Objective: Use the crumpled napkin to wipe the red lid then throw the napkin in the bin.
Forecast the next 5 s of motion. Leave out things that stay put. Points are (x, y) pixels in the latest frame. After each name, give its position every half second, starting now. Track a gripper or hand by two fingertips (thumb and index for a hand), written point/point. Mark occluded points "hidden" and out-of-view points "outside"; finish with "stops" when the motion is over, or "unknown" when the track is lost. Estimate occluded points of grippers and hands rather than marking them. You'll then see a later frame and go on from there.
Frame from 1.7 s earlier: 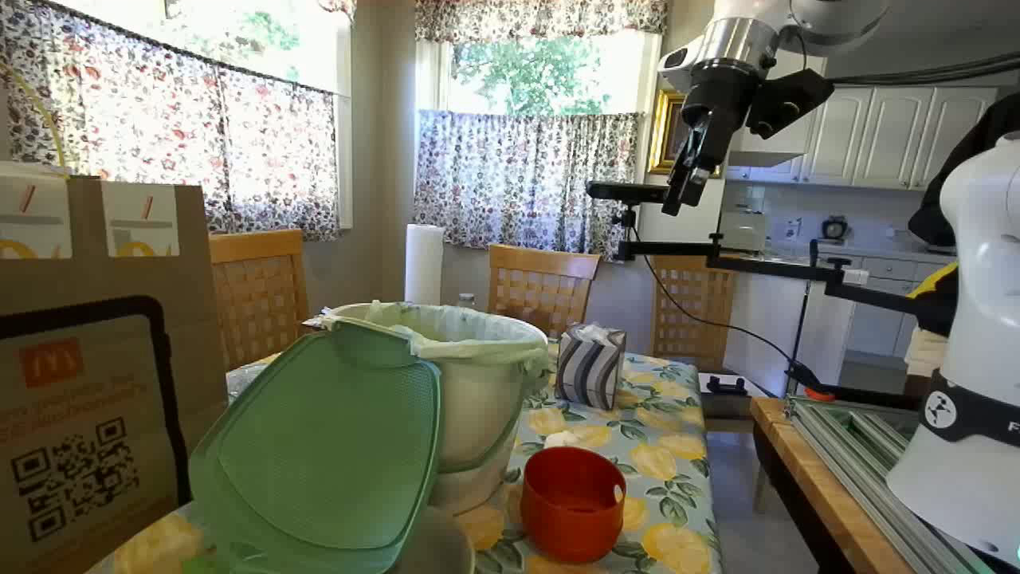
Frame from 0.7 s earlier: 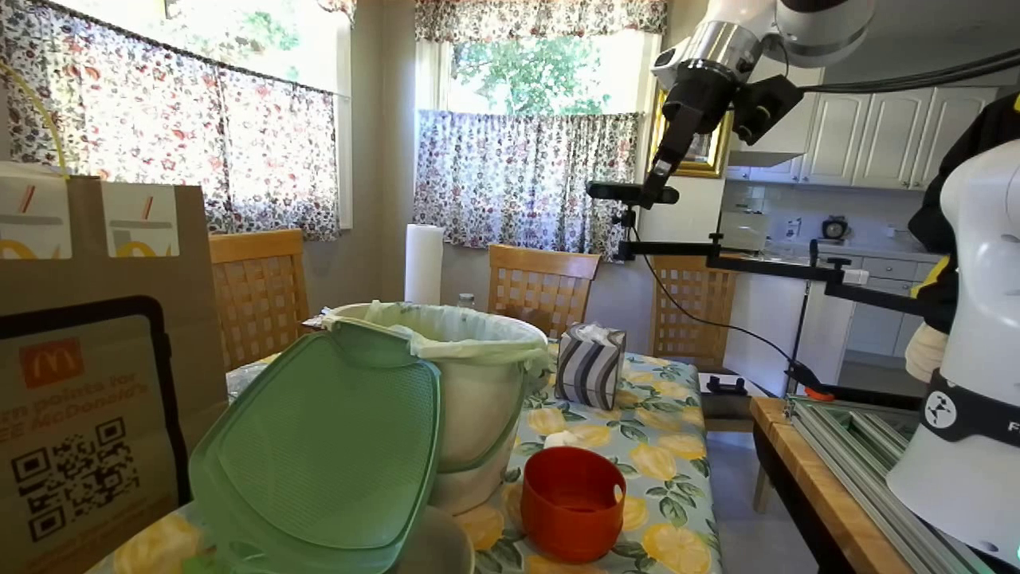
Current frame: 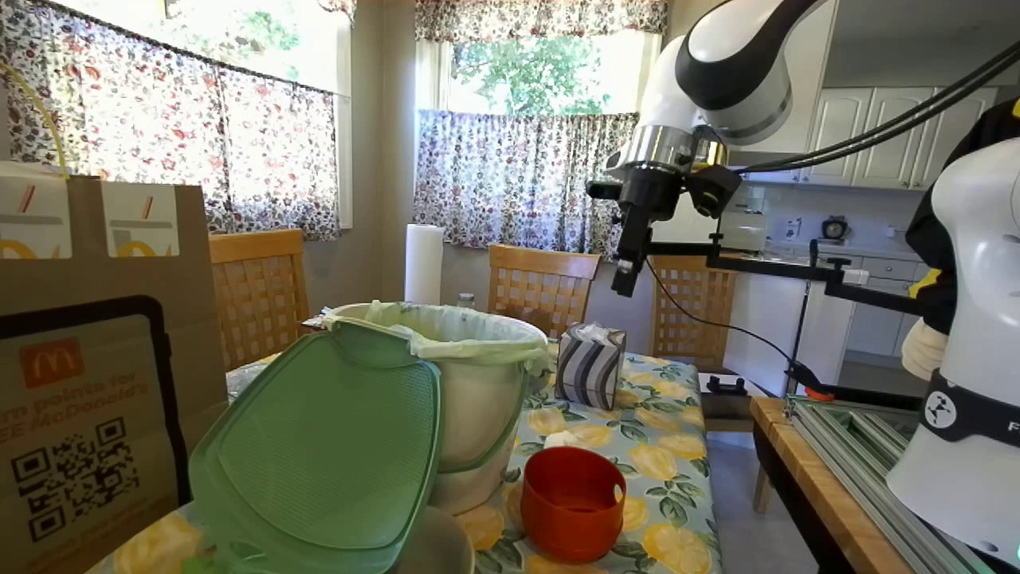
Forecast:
crumpled white napkin: (563, 442) (563, 442) (563, 442) (563, 442) (563, 442) (563, 442) (563, 442) (566, 443) (588, 432) (602, 418) (603, 410)
gripper: (624, 295)/(620, 292) (628, 331)/(625, 340) (626, 346)/(617, 353) (605, 383)/(593, 399) (585, 403)/(572, 427) (570, 417)/(558, 438) (563, 438)/(560, 444) (565, 441)/(564, 442) (586, 425)/(586, 425) (610, 409)/(610, 409) (602, 401)/(602, 402)

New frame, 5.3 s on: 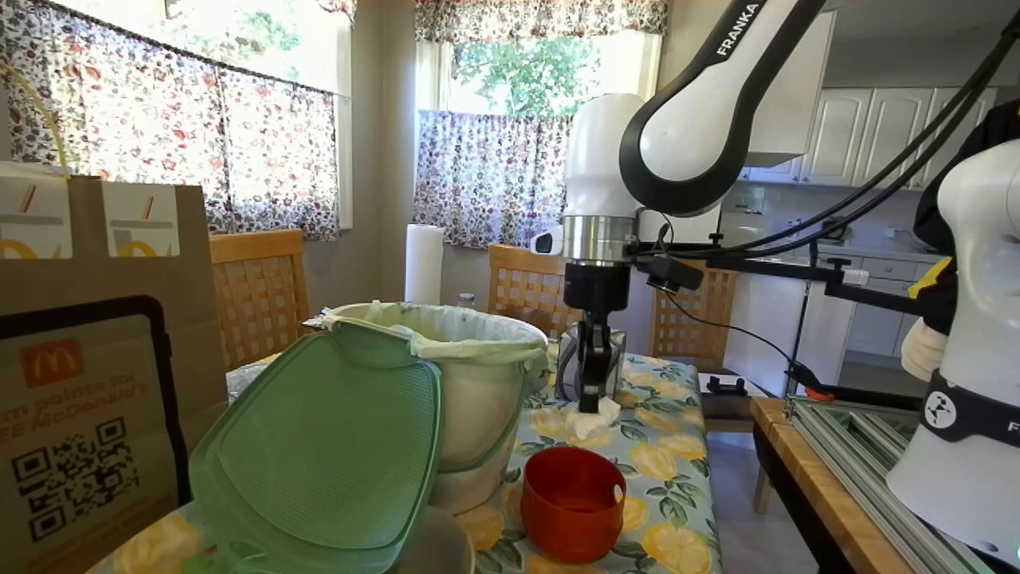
crumpled white napkin: (593, 416) (585, 455) (586, 477) (586, 484) (586, 489) (576, 490) (564, 490) (567, 488) (588, 495) (567, 492) (578, 496)
gripper: (588, 408)/(588, 409) (582, 444)/(582, 445) (584, 466)/(585, 468) (588, 475)/(589, 476) (587, 482)/(588, 483) (583, 486)/(583, 488) (575, 485)/(576, 486) (555, 481)/(555, 483) (591, 492)/(592, 494) (565, 496)/(565, 497) (578, 484)/(579, 485)

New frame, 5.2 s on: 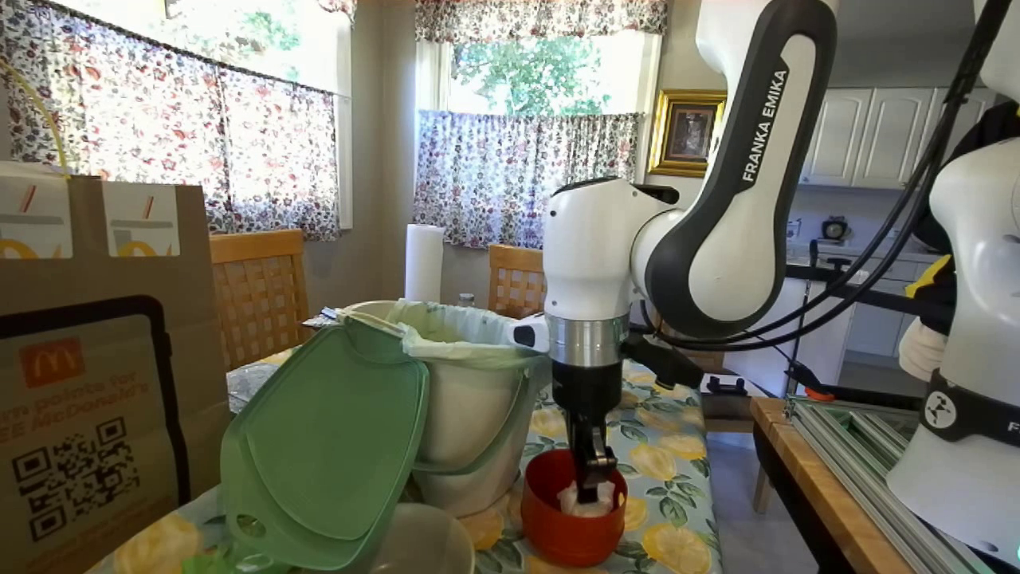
crumpled white napkin: (586, 499) (590, 499) (593, 499) (577, 495) (584, 491) (591, 490) (591, 463) (547, 384) (546, 301) (554, 243) (545, 232)
human hand: outside outside outside outside outside outside outside (1011, 55)/(1018, 51) (986, 32)/(1008, 36) (951, 73)/(977, 77) (946, 88)/(972, 95)
gripper: (585, 495)/(585, 497) (573, 481)/(574, 482) (592, 494)/(593, 496) (572, 486)/(572, 488) (584, 485)/(584, 486) (595, 489)/(595, 490) (589, 450)/(590, 452) (544, 374)/(544, 375) (546, 294)/(546, 295) (555, 227)/(555, 227) (552, 227)/(552, 227)

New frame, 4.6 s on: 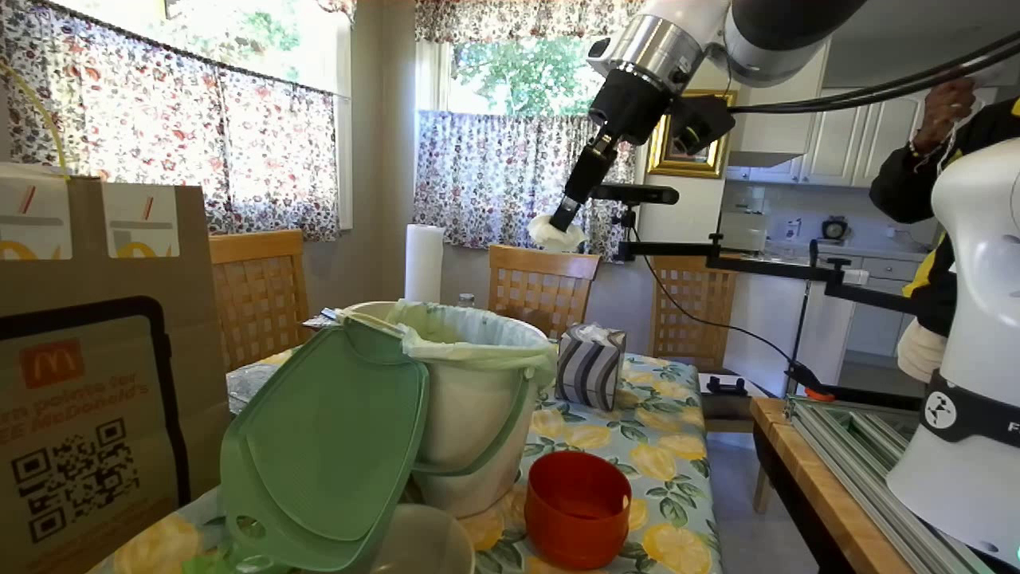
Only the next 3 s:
crumpled white napkin: (556, 234) (543, 231) (504, 241) (480, 257) hidden hidden hidden
human hand: (947, 81)/(972, 84) (945, 90)/(972, 98) (961, 108)/(990, 108) (976, 110)/(1003, 105) (984, 104)/(1012, 100) (982, 76)/(1011, 71) (990, 65)/(1015, 57)
gripper: (557, 226)/(557, 227) (546, 225)/(546, 225) (506, 236)/(506, 236) (480, 253)/(479, 254) (474, 254)/(464, 257) (520, 272)/(513, 274) (587, 278)/(581, 280)

